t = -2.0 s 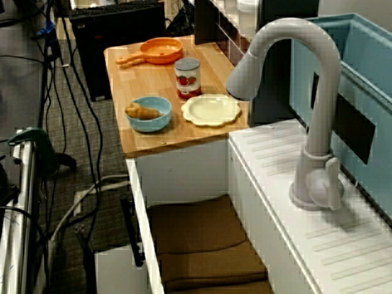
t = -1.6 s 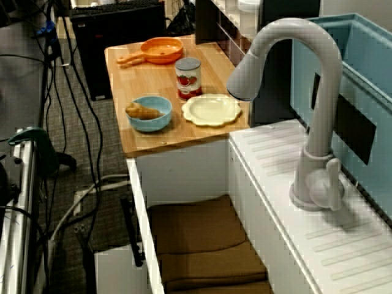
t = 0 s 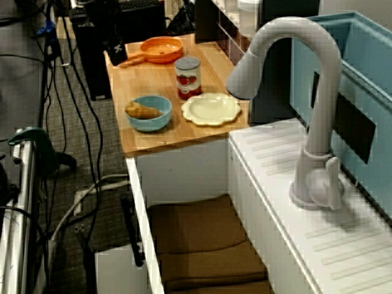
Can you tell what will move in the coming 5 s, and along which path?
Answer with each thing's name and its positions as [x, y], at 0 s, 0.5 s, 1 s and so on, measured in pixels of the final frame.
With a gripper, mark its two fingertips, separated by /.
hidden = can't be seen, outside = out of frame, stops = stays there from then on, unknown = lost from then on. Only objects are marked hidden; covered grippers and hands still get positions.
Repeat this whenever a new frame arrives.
black robot gripper: [121, 63]/[118, 58] [123, 73]/[120, 67] [127, 74]/[124, 68] [129, 75]/[126, 69] [134, 77]/[130, 71] [140, 80]/[135, 74] [143, 88]/[138, 81] [141, 92]/[136, 86] [140, 90]/[135, 84] [142, 89]/[138, 84] [142, 94]/[138, 89]

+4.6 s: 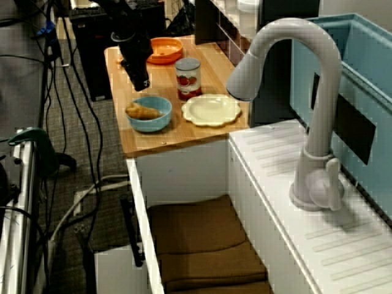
black robot gripper: [143, 89]/[138, 84] [142, 95]/[138, 91] [149, 98]/[144, 94] [161, 90]/[156, 86] [153, 81]/[149, 77] [148, 91]/[144, 87] [145, 96]/[141, 92] [146, 93]/[141, 89] [146, 89]/[142, 86] [143, 88]/[139, 84] [143, 94]/[138, 90]

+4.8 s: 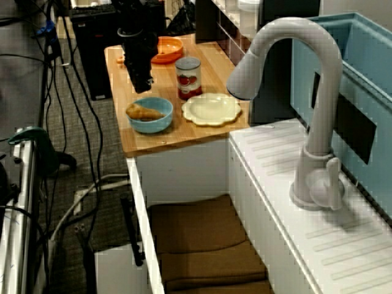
light blue bowl: [150, 115] [152, 117] [160, 127] [175, 147] [196, 176] [213, 198] stops
toy chicken wing: [144, 113] [146, 115] [154, 125] [173, 153] [198, 194] [218, 227] stops
black robot gripper: [143, 91]/[139, 88] [143, 99]/[139, 95] [147, 113]/[142, 109] [152, 115]/[147, 111] [157, 110]/[152, 105] [161, 96]/[153, 91] [167, 78]/[154, 70] [171, 77]/[160, 67] [173, 76]/[165, 68] [175, 76]/[167, 69] [169, 74]/[162, 67]

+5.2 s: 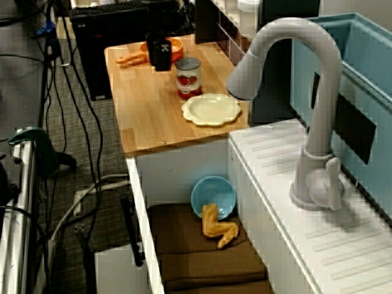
red and white tomato can: [189, 78] [191, 78] [193, 78] [194, 77] [195, 77] [195, 77] [194, 78] [175, 101] [168, 107] [165, 109] [165, 109]
cream scalloped plate: [211, 110] [212, 110] [212, 110] [212, 110] [212, 110] [212, 110] [213, 111] [218, 122] stops
black robot gripper: [163, 70]/[157, 64] [168, 75]/[156, 67] [173, 80]/[155, 70] [177, 73]/[160, 64] [189, 68]/[168, 62] [197, 66]/[174, 62] [194, 73]/[170, 73] [188, 94]/[158, 91] [181, 97]/[152, 91] [172, 95]/[147, 90] [169, 92]/[147, 85]

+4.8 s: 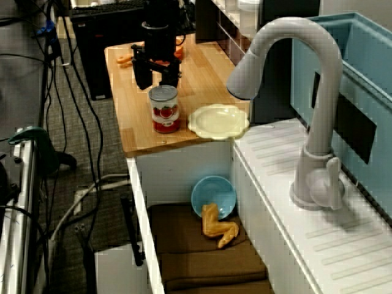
red and white tomato can: [165, 109] [165, 109] [165, 109] [165, 109] [165, 109] [163, 113] [177, 174] hidden hidden hidden hidden
black robot gripper: [168, 92]/[144, 88] [170, 88]/[153, 78] [170, 73]/[165, 63] [166, 84]/[166, 73] [164, 90]/[167, 80] [159, 98]/[164, 87] [153, 121]/[159, 106] [158, 120]/[160, 104] [170, 95]/[167, 82] [175, 97]/[166, 84] [179, 98]/[166, 85]

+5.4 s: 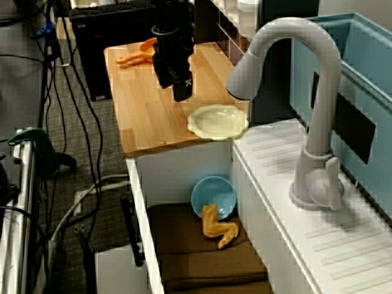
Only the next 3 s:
black robot gripper: [183, 100]/[166, 86] [189, 103]/[171, 89] [199, 108]/[179, 95] [206, 111]/[187, 98] [206, 113]/[187, 99] [205, 114]/[186, 100] [205, 116]/[186, 102]

